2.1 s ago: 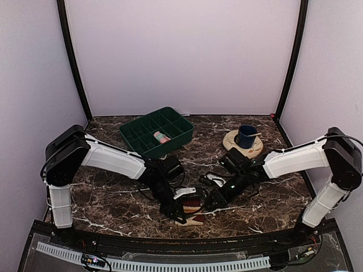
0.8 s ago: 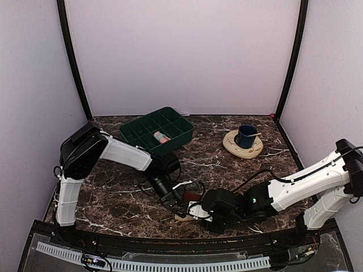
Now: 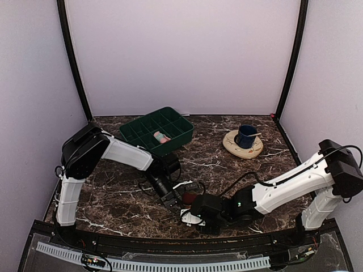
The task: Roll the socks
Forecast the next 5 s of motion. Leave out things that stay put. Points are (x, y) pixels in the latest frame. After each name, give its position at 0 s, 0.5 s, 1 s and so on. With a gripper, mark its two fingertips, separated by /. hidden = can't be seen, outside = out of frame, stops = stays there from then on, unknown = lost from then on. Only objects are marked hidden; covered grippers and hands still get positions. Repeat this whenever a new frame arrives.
beige and maroon striped sock: (189, 207) (187, 207) (186, 207) (186, 209) (186, 207) (187, 207) (187, 210) (188, 212) (188, 212) stops
robot's left gripper: (184, 216)/(184, 216) (183, 216)/(183, 216) (181, 214)/(183, 214) (175, 207)/(177, 208) (170, 197)/(173, 200) (169, 194)/(173, 200) (172, 196)/(175, 205) (179, 210)/(180, 221) (181, 210)/(182, 221) (183, 214)/(183, 224) (186, 219)/(185, 222)
robot's right gripper: (196, 224)/(197, 214) (196, 219)/(196, 214) (194, 217)/(194, 215) (193, 217)/(194, 216) (194, 216)/(195, 215) (194, 217)/(194, 216) (194, 218)/(194, 218) (194, 219)/(195, 219) (195, 220)/(195, 219) stops

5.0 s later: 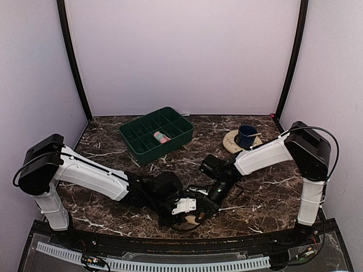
robot's left gripper: (186, 219)/(185, 222) (189, 223)/(188, 226) (186, 221)/(186, 223) (186, 220)/(186, 222) (185, 220)/(185, 221) (185, 220)/(185, 221) (185, 220)/(185, 221) (184, 219)/(185, 220) (179, 214)/(180, 214) (176, 201)/(178, 202) (173, 196)/(175, 199)
robot's right gripper: (197, 221)/(197, 221) (200, 220)/(202, 219) (204, 212)/(207, 210) (210, 202)/(213, 198) (204, 213)/(207, 207) (196, 224)/(198, 214) (195, 224)/(197, 215) (196, 221)/(196, 219) (195, 220)/(196, 218) stops

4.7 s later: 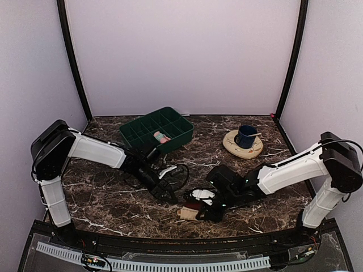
beige and maroon striped sock: (191, 211) (192, 212) (194, 213) (194, 213) (195, 214) (196, 215) (197, 216) stops
robot's left gripper: (174, 200)/(177, 202) (176, 198)/(179, 203) (179, 203)/(181, 211) (185, 208)/(185, 218) (187, 212)/(186, 223) (188, 217)/(187, 223) (189, 222)/(189, 225) (190, 220)/(190, 223) (191, 218)/(191, 219) stops
robot's right gripper: (197, 218)/(198, 216) (197, 218)/(198, 216) (198, 220)/(199, 220) (199, 221)/(199, 220) (200, 222)/(200, 221) (200, 223)/(201, 222) (201, 224)/(202, 222) (205, 217)/(207, 216) (211, 211)/(214, 209) (217, 199)/(221, 197) (212, 208)/(216, 203)

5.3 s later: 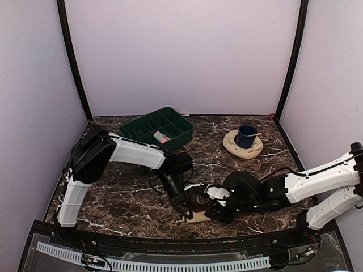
robot's left gripper: (190, 218)/(191, 218) (190, 217)/(190, 218) (189, 217)/(190, 217) (185, 213)/(186, 214) (179, 208)/(181, 209) (176, 196)/(179, 200) (183, 196)/(186, 205) (188, 203)/(189, 215) (191, 204)/(191, 217) (193, 211)/(193, 215) (195, 215)/(194, 219)
robot's right gripper: (205, 214)/(209, 207) (200, 221)/(205, 209) (202, 218)/(203, 214) (201, 218)/(201, 216) (201, 217)/(202, 215) (203, 215)/(204, 214) (205, 214)/(206, 213) (203, 215)/(204, 215) (204, 217)/(205, 216) (204, 218)/(205, 218) (205, 219)/(208, 218)

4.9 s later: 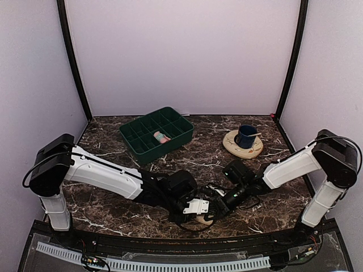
beige and maroon striped sock: (202, 217) (203, 215) (201, 216) (199, 217) (198, 218) (196, 218) (195, 219) (194, 219) (193, 219) (192, 218) (191, 216)
robot's left gripper: (195, 214)/(194, 218) (195, 215)/(195, 219) (191, 218)/(191, 221) (190, 218)/(190, 220) (189, 219)/(190, 220) (188, 219)/(188, 220) (187, 219)/(188, 221) (187, 219)/(187, 220) (186, 219)/(187, 220) (185, 219)/(186, 220) (178, 204)/(181, 207)
robot's right gripper: (205, 219)/(208, 219) (207, 214)/(211, 213) (212, 209)/(217, 207) (218, 202)/(223, 199) (214, 209)/(220, 202) (202, 223)/(207, 212) (198, 226)/(202, 213) (198, 225)/(201, 212) (197, 225)/(199, 214) (196, 222)/(196, 218) (195, 221)/(196, 218)

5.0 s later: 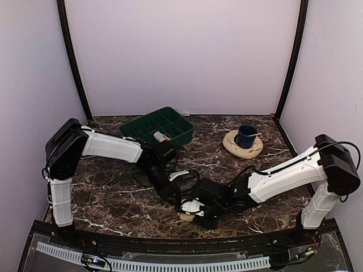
beige and maroon striped sock: (191, 216) (191, 213) (180, 183) (161, 141) (149, 132) (143, 134) (148, 137) (155, 144) (161, 156) (165, 165) (167, 168)
green divided bin: (157, 134) (157, 134) (157, 134) (157, 134) (157, 134) (157, 134) (157, 136) (158, 142) (159, 151) (162, 158) (164, 159)
robot's left gripper: (178, 204)/(181, 207) (161, 166)/(169, 168) (135, 146)/(145, 144) (133, 146)/(143, 144) (127, 145)/(138, 143) (123, 148)/(135, 147) (117, 145)/(129, 144) (114, 143)/(126, 141) stops
robot's right gripper: (195, 221)/(196, 218) (196, 219)/(197, 216) (189, 199)/(191, 195) (171, 154)/(173, 151) (151, 136)/(154, 134) (146, 140)/(148, 138) (150, 143)/(153, 141) (155, 147)/(158, 145) (163, 164)/(165, 162) (171, 174)/(173, 171) (174, 177)/(177, 173)

